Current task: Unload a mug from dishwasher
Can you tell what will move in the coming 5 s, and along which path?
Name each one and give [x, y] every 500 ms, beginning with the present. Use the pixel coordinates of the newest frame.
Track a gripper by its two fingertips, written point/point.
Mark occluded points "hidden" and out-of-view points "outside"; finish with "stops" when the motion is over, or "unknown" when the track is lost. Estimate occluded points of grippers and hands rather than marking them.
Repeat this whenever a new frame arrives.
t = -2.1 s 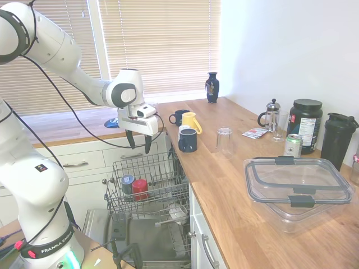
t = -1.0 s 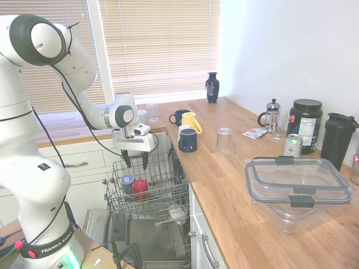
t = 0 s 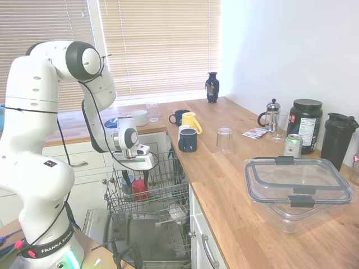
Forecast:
red mug: [140, 189] [140, 189] [140, 189] [141, 189] [141, 189] [141, 190] [140, 188] [140, 184] [139, 180] [142, 174] [146, 165]
gripper: [145, 185]/[131, 185] [147, 187]/[132, 188] [147, 188]/[132, 188] [147, 188]/[133, 189] [147, 191]/[132, 192] [146, 192]/[131, 193] [143, 193]/[133, 193] [142, 193]/[135, 193] [139, 190]/[138, 190] [138, 177]/[137, 177] [142, 170]/[140, 170]

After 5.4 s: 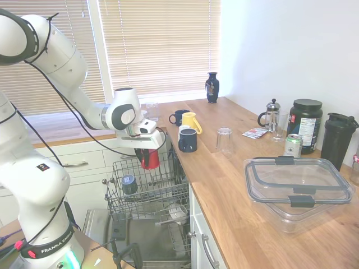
red mug: [149, 158] [163, 158] [176, 159] [190, 160] [205, 161] [211, 161] [214, 161] stops
gripper: [147, 164]/[146, 164] [159, 166]/[158, 166] [171, 165]/[170, 164] [186, 166]/[184, 165] [199, 169]/[197, 169] [204, 171]/[203, 170] [208, 170]/[207, 170] [209, 172]/[207, 171] [209, 174]/[206, 173] [209, 177]/[199, 174] [199, 172]/[180, 167]

